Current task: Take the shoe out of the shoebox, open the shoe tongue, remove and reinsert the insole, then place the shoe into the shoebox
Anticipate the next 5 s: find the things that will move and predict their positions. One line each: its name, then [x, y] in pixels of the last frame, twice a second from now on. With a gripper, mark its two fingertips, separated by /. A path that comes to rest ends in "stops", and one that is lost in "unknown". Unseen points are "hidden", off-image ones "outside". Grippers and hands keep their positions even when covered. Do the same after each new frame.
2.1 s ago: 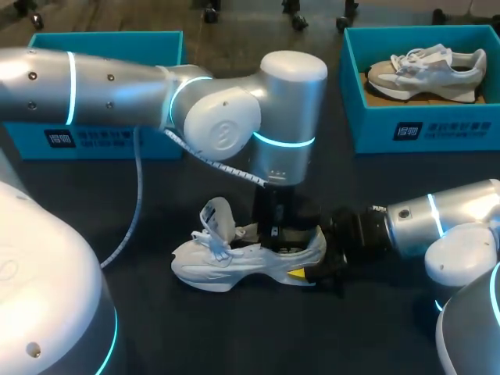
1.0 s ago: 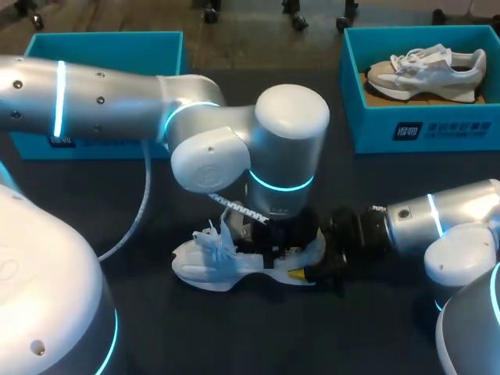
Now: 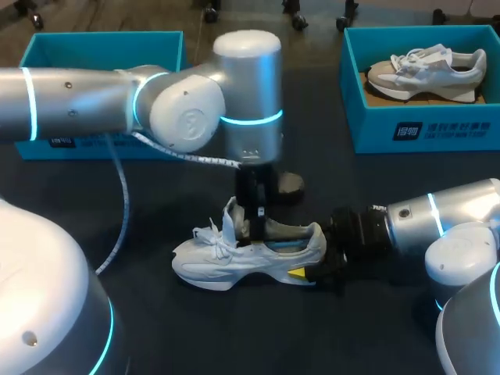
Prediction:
blue and black insole: [255, 253] [257, 247] [259, 243] [260, 239] [263, 233] [273, 232] [276, 233] [276, 233] [277, 234] [278, 234] [282, 228]
robot's left gripper: [258, 250]/[258, 250] [256, 241]/[256, 241] [264, 234]/[264, 234] [266, 230]/[266, 230] [263, 227]/[263, 227] [279, 231]/[279, 231] [288, 221]/[293, 238] [281, 217]/[288, 237] [282, 217]/[289, 238] [289, 222]/[295, 238] [297, 226]/[298, 227]

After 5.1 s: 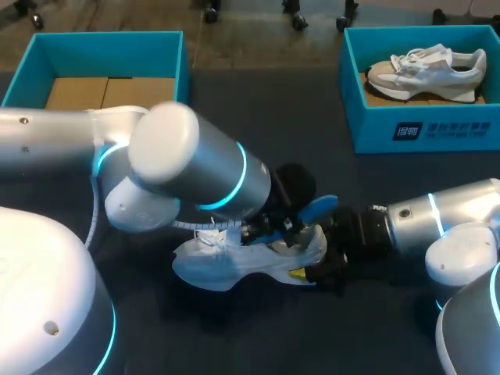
blue and black insole: [283, 227] [296, 204] [299, 175] [277, 146] [263, 143] [245, 130] [229, 122] [218, 107] [207, 108] [203, 115] [202, 117]
robot's left gripper: [301, 225]/[302, 226] [320, 194]/[320, 194] [322, 168]/[321, 168] [295, 135]/[295, 136] [274, 129]/[273, 129] [265, 106]/[265, 107] [242, 109]/[241, 110] [228, 87]/[228, 87] [215, 76]/[215, 76] [206, 91]/[206, 92] [207, 91]/[206, 92]

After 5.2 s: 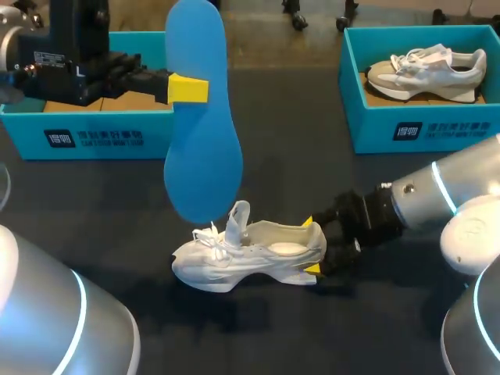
white sneaker: [248, 256] [248, 256] [248, 256] [248, 256] [248, 256] [248, 256] [248, 256] [248, 256] [248, 257] [246, 255] [241, 247]
robot's right gripper: [306, 272]/[301, 235] [308, 258]/[304, 222] [301, 247]/[300, 213] [296, 251]/[297, 216] [292, 259]/[296, 223] [283, 246]/[286, 210] [271, 235]/[271, 203] [268, 244]/[269, 213] [271, 240]/[272, 223] [268, 238]/[268, 236] [260, 233]/[260, 232]

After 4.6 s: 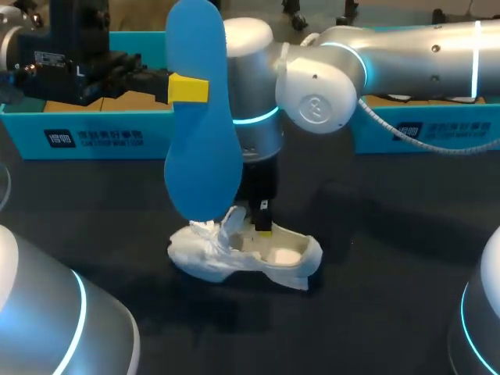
white sneaker: [245, 253] [241, 245] [251, 241] [262, 237] [271, 236] stops
robot's right gripper: [267, 237]/[267, 236] [262, 236]/[263, 234] [264, 238]/[266, 237] [274, 238]/[275, 238] [283, 239]/[285, 240] [288, 239]/[289, 240] [284, 242]/[286, 242] [276, 239]/[287, 243] [283, 212]/[309, 223] [304, 201]/[325, 217] [322, 175]/[333, 200]

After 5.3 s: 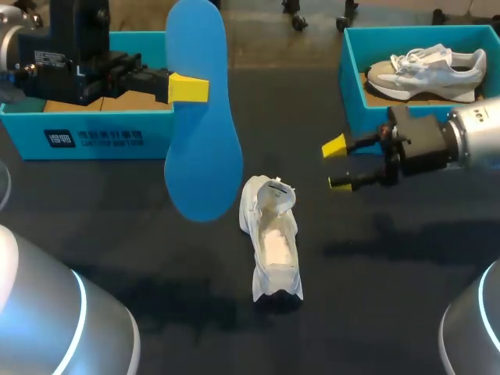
blue and black insole: [202, 117] [202, 113] [209, 109] [220, 113] [229, 115] [238, 117] [248, 126] [258, 138] [268, 147] [270, 150] [270, 152]
robot's left gripper: [207, 91]/[207, 91] [207, 91]/[207, 91] [216, 109]/[216, 110] [231, 120]/[231, 121] [242, 123]/[242, 123] [249, 129]/[249, 129] [254, 140]/[254, 140] [268, 155]/[268, 155] [280, 161]/[280, 161] [281, 159]/[281, 159] [280, 164]/[280, 164]
robot's right gripper: [323, 155]/[329, 183] [321, 131]/[323, 164] [321, 131]/[323, 164] [321, 131]/[323, 164] [321, 131]/[323, 164] [320, 131]/[323, 164] [320, 131]/[323, 164] [320, 131]/[323, 164] [306, 129]/[310, 161] [298, 124]/[304, 157] [294, 122]/[303, 157]

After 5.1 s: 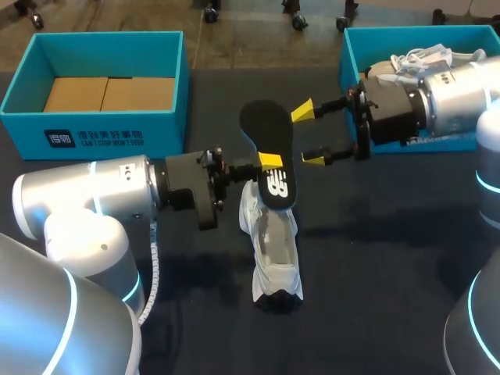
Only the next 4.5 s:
robot's left gripper: [281, 164]/[280, 164] [282, 164]/[282, 164] [282, 164]/[282, 164] [282, 164]/[282, 164] [283, 163]/[282, 166] [250, 140]/[244, 167] [233, 123]/[223, 156] [236, 84]/[212, 117] [245, 53]/[212, 85] [273, 40]/[229, 65]
robot's right gripper: [292, 121]/[302, 156] [285, 122]/[292, 148] [272, 137]/[274, 152] [274, 139]/[275, 150] [276, 144]/[276, 146] [279, 151]/[279, 153] stops

